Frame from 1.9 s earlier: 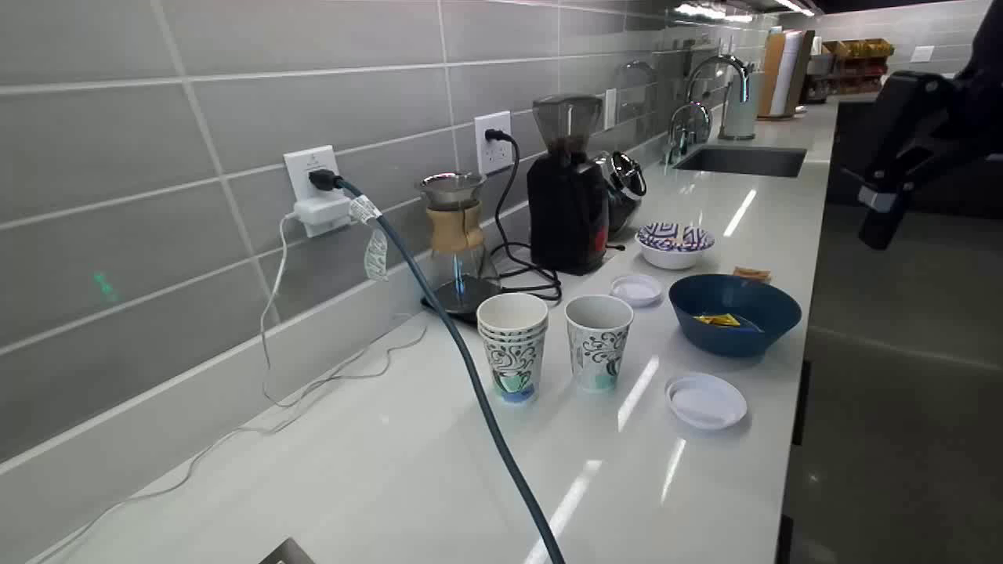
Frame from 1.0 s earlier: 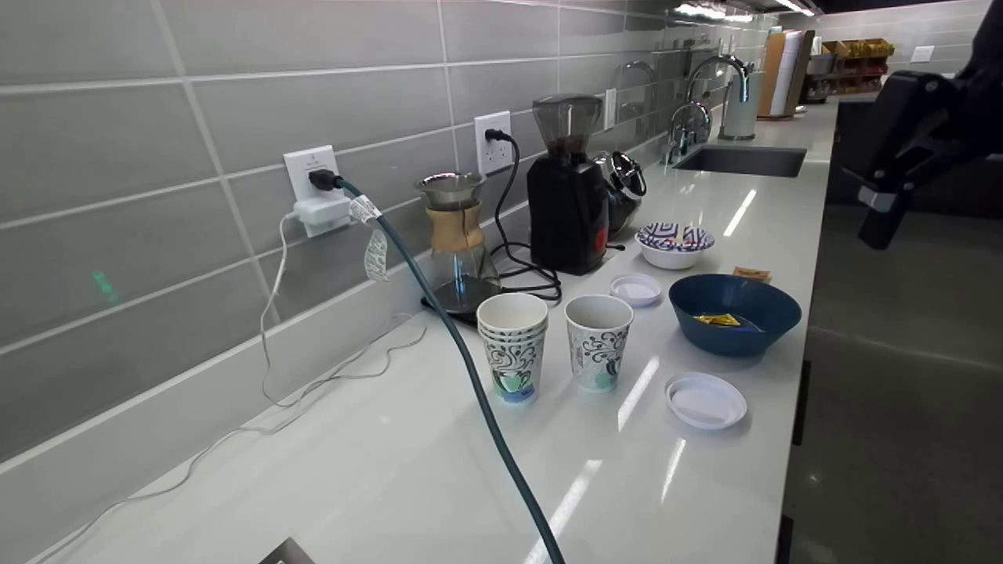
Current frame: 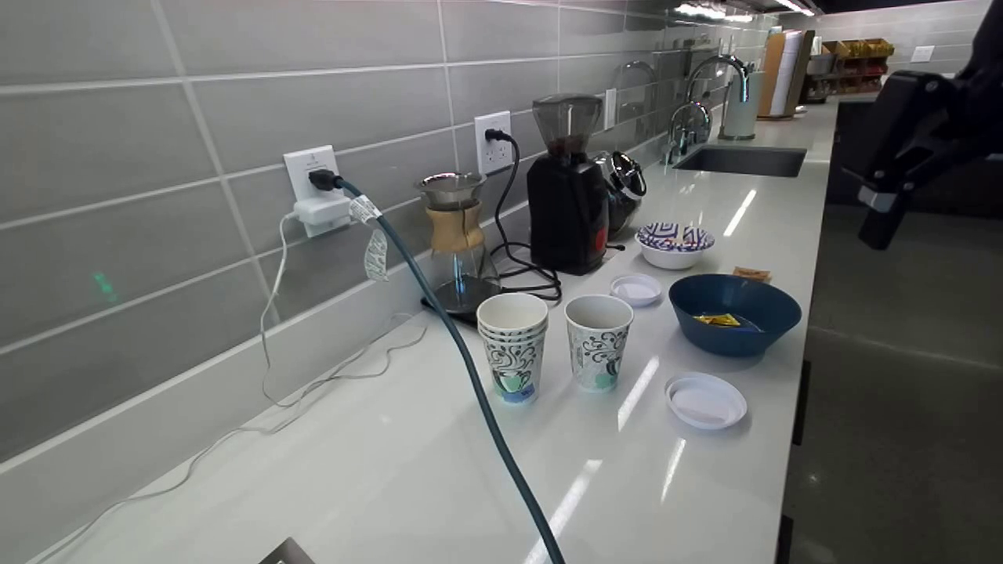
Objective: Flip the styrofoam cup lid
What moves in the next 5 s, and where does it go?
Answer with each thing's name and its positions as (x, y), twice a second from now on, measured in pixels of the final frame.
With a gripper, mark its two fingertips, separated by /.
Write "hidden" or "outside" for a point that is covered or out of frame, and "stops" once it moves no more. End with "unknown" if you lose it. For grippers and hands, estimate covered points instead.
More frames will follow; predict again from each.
gripper: outside/(881, 241) (909, 280)/(791, 269) (807, 349)/(710, 340) (784, 366)/(694, 361) (800, 369)/(709, 367) (760, 382)/(679, 384) (741, 395)/(665, 396) (732, 392)/(659, 393) (732, 385)/(658, 385) (741, 389)/(666, 390) (750, 392)/(674, 394)

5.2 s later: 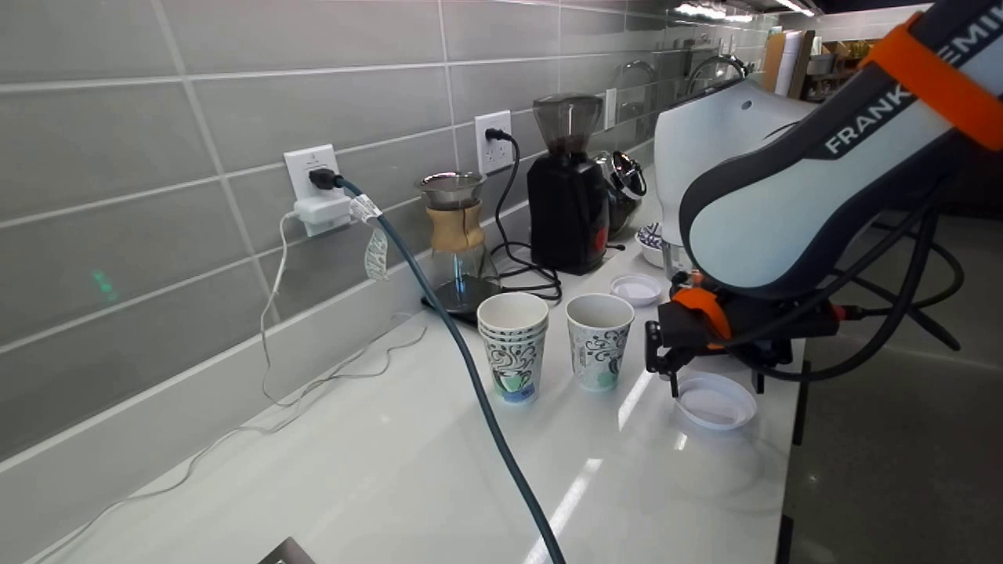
white plastic cup lid: (716, 401) (710, 398) (691, 387) (686, 388) (686, 388) (706, 385) (735, 379) (738, 383) (712, 399) (704, 414) (710, 420)
gripper: (754, 390)/(678, 393) (756, 397)/(680, 398) (742, 401)/(668, 400) (716, 398)/(660, 397) (689, 392)/(672, 391) (728, 388)/(724, 388) (795, 368)/(790, 369) (745, 371)/(734, 375) (740, 370)/(694, 387) (720, 368)/(653, 390) (704, 357)/(631, 364)

